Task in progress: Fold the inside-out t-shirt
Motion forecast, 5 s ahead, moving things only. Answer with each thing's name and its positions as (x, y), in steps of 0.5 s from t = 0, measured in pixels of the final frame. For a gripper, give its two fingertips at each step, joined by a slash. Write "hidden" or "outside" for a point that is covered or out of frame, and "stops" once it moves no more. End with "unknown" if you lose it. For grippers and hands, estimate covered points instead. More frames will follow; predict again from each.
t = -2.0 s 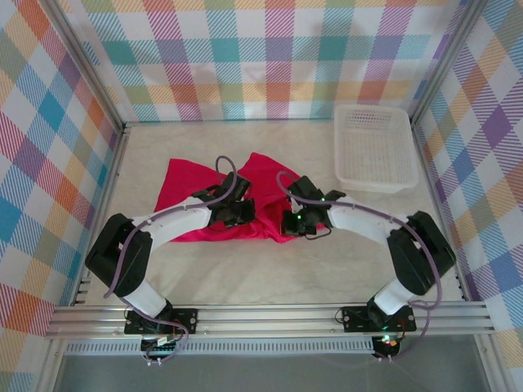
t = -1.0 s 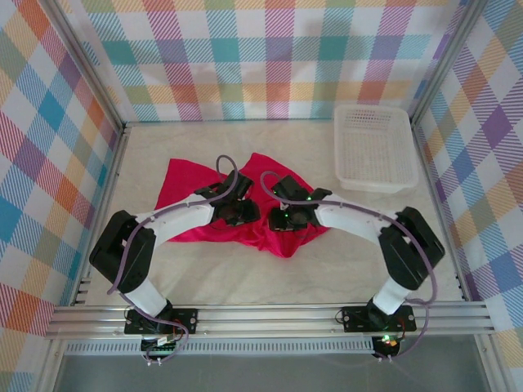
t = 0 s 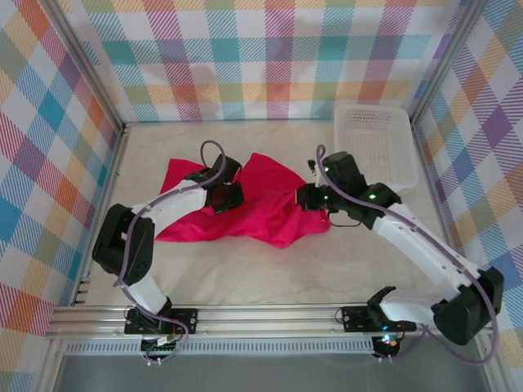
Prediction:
robot's left gripper: (236, 203)/(236, 203) (268, 223)/(274, 222) (280, 237)/(291, 236) (283, 228)/(283, 228) (272, 211)/(272, 211) (261, 231)/(261, 231) (258, 224)/(258, 224) (254, 225)/(254, 225) (238, 227)/(250, 226) (252, 240)/(269, 244) (262, 235)/(262, 235)
robot's right gripper: (298, 196)/(298, 196) (297, 219)/(297, 220) (297, 217)/(297, 217) (301, 215)/(302, 215) (301, 222)/(302, 222) (290, 225)/(294, 226) (280, 235)/(291, 236) (278, 211)/(279, 211) (288, 223)/(290, 223) (299, 225)/(300, 225) (289, 228)/(290, 228)

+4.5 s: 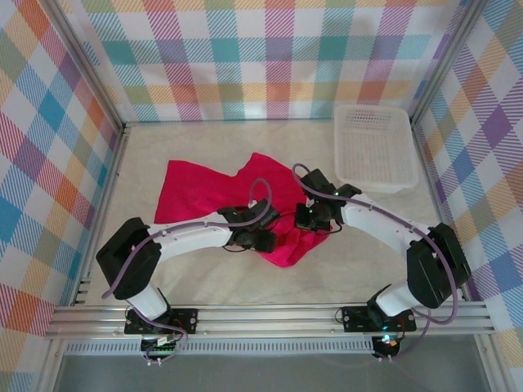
robot's left gripper: (252, 240)/(268, 244) (262, 234)/(262, 235) (258, 208)/(258, 208) (245, 237)/(245, 237) (243, 233)/(244, 233) (247, 206)/(247, 206) (254, 180)/(254, 180) (254, 191)/(254, 191) (254, 191)/(254, 191) (260, 180)/(260, 180) (262, 184)/(262, 184)
robot's right gripper: (299, 225)/(300, 225) (289, 228)/(290, 229) (285, 227)/(293, 229) (272, 224)/(284, 228) (277, 221)/(277, 221) (276, 200)/(277, 200) (285, 214)/(290, 214) (274, 210)/(285, 210) (275, 196)/(276, 196) (296, 181)/(297, 182) (284, 195)/(296, 197)

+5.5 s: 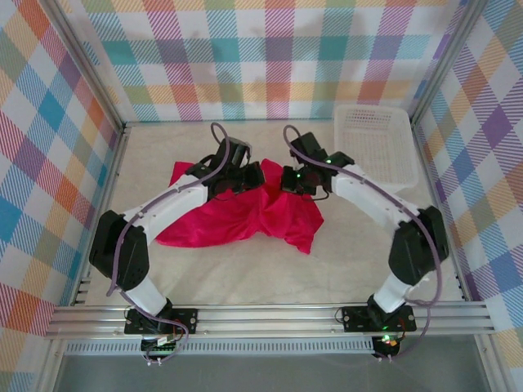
red t-shirt: (239, 207) (239, 207) (239, 207) (240, 206) (241, 205) (241, 207) (239, 200) (230, 164) (229, 171) (237, 186) (255, 157)
robot's left gripper: (261, 179)/(261, 179) (268, 186)/(269, 186) (276, 193)/(276, 193) (238, 191)/(256, 184) (163, 236)/(177, 225) (154, 246)/(168, 232) (167, 237)/(167, 237) (124, 141)/(124, 140) (48, 118)/(48, 118) (103, 96)/(104, 95) (136, 107)/(136, 107)
robot's right gripper: (284, 186)/(285, 187) (318, 217)/(322, 218) (306, 202)/(321, 207) (306, 193)/(306, 193) (323, 179)/(323, 179) (321, 186)/(322, 186) (321, 186)/(322, 186) (335, 117)/(335, 118) (387, 97)/(388, 97) (362, 71)/(363, 71) (337, 64)/(338, 64)

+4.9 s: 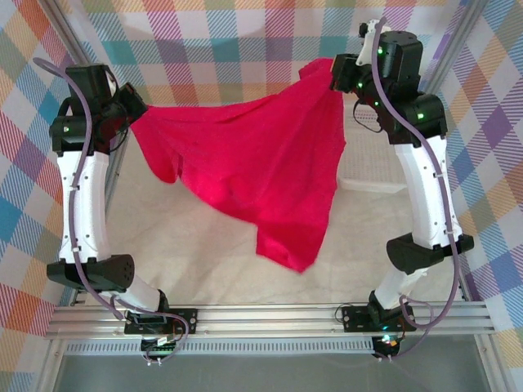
red t-shirt: (255, 160) (255, 143) (261, 168) (254, 159) (253, 128) (240, 159) (244, 199) (260, 219) (257, 214) (255, 195) (254, 182)
robot's left gripper: (135, 102)/(135, 102) (139, 111)/(139, 111) (167, 172)/(167, 172) (162, 122)/(162, 121) (148, 74)/(148, 73) (80, 80)/(80, 80) (148, 117)/(148, 117) (160, 175)/(170, 168) (182, 223)/(192, 216) (177, 190)/(185, 182) (158, 189)/(168, 181)
robot's right gripper: (339, 60)/(340, 60) (334, 71)/(334, 71) (330, 125)/(331, 125) (326, 82)/(327, 82) (337, 50)/(338, 50) (398, 59)/(399, 59) (329, 68)/(330, 68) (291, 125)/(306, 127) (283, 211)/(300, 212) (286, 170)/(301, 172) (282, 178)/(298, 178)

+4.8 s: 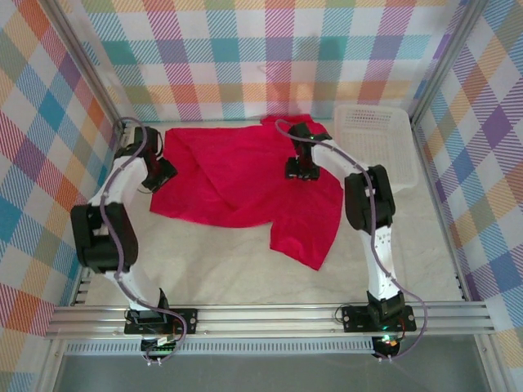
robot's left gripper: (160, 185)/(170, 177) (161, 199)/(171, 192) (166, 203)/(173, 197) (166, 199)/(173, 194) (168, 197)/(168, 197) (167, 190)/(167, 190) (167, 192)/(171, 189) (163, 199)/(172, 194) (165, 199)/(171, 196) (167, 197)/(168, 197) (158, 197)/(174, 184)
robot's right gripper: (290, 176)/(306, 177) (285, 184)/(302, 185) stops

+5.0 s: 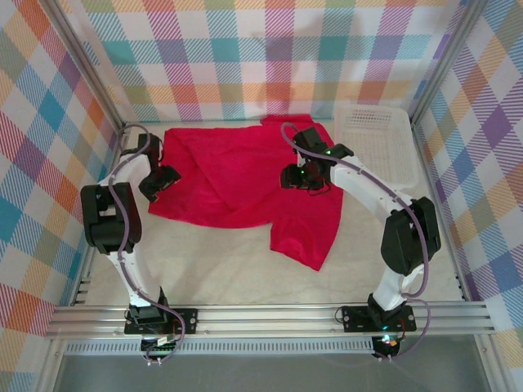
red t-shirt: (254, 182) (254, 182) (254, 182) (254, 183) (255, 183) (255, 184) (253, 183) (249, 180) (250, 187) (254, 189) (258, 192)
robot's left gripper: (158, 197)/(174, 183) (164, 198)/(173, 189) (166, 201)/(173, 196) (168, 201)/(168, 200) (163, 187)/(163, 187) (163, 193)/(163, 193) (166, 195)/(166, 195) (182, 219)/(192, 214) (162, 227)/(179, 216) (173, 222)/(189, 211) (195, 232)/(209, 225)
robot's right gripper: (285, 183)/(301, 184) (285, 184)/(301, 184) (283, 181)/(299, 182) (283, 182)/(299, 182) (310, 231)/(327, 233) (306, 259)/(320, 263) (312, 246)/(313, 246) (335, 225)/(335, 225) (343, 231)/(343, 231) (375, 219)/(376, 220) (370, 215)/(371, 215)

